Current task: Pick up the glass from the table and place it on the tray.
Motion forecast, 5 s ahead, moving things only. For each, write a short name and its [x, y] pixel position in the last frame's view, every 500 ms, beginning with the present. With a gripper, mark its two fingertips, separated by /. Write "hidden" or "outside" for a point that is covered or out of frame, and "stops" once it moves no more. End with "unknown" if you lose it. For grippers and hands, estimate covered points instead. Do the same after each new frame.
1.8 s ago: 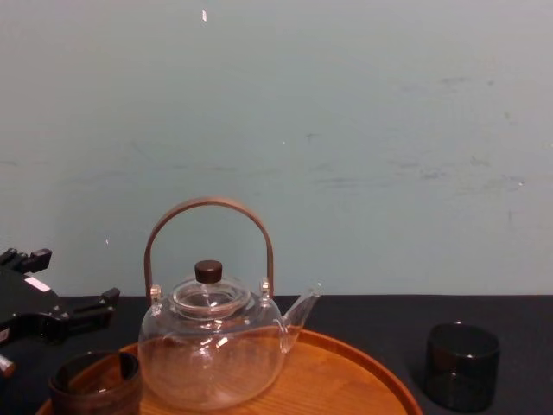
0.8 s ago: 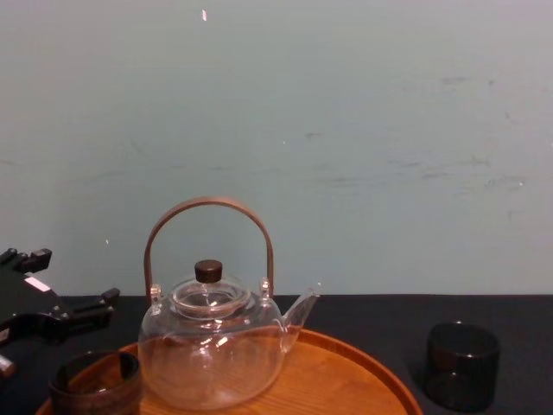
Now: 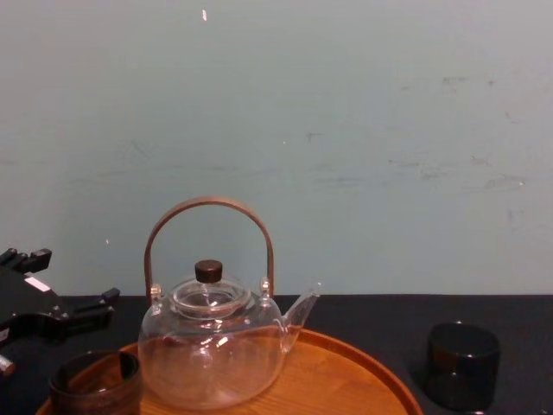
smoky glass cup: [473, 413] [473, 412] [474, 411] [485, 402] [473, 386] [415, 373] [357, 373] [333, 391] [319, 403] [312, 409] [312, 411]
right gripper: outside outside outside outside [456, 410]/[493, 361] [401, 396]/[434, 340] [342, 402]/[375, 341] [318, 413]/[350, 372] [304, 413]/[335, 401] [299, 413]/[333, 413] [299, 413]/[334, 413]

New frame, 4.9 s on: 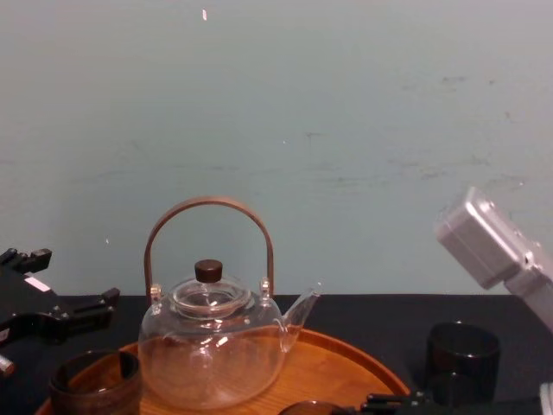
right gripper: [299, 413]/[334, 413] [298, 413]/[335, 413] [309, 413]/[347, 413] [337, 413]/[375, 411] [386, 413]/[426, 408] [454, 413]/[497, 387] [496, 411]/[545, 376] [489, 399]/[542, 371] [467, 388]/[521, 361] [446, 382]/[497, 354] [436, 373]/[486, 346]

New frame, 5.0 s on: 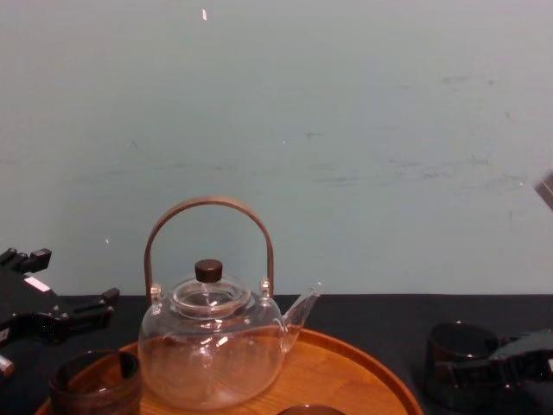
smoky glass cup: [461, 367] [461, 367] [461, 367] [462, 363] [457, 341] [430, 306] [392, 313] [351, 330] [348, 352] [348, 364] [348, 369]
right gripper: [436, 373]/[486, 346] [431, 368]/[480, 342] [431, 367]/[479, 343] [432, 363]/[479, 339] [429, 341]/[476, 317] [404, 309]/[447, 280] [366, 318]/[408, 285] [326, 338]/[366, 301] [323, 360]/[363, 323] [322, 372]/[362, 336] [322, 378]/[363, 341]

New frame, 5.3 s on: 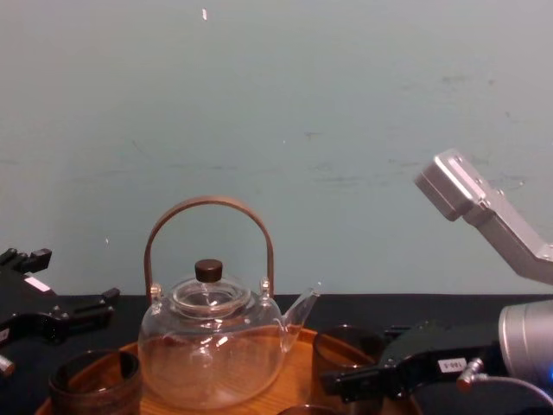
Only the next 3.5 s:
right gripper: [322, 382]/[363, 345] [321, 382]/[364, 342] [329, 384]/[371, 343] [370, 373]/[410, 332] [427, 347]/[468, 309] [469, 306]/[521, 280] [488, 307]/[541, 280] [500, 307]/[551, 280]

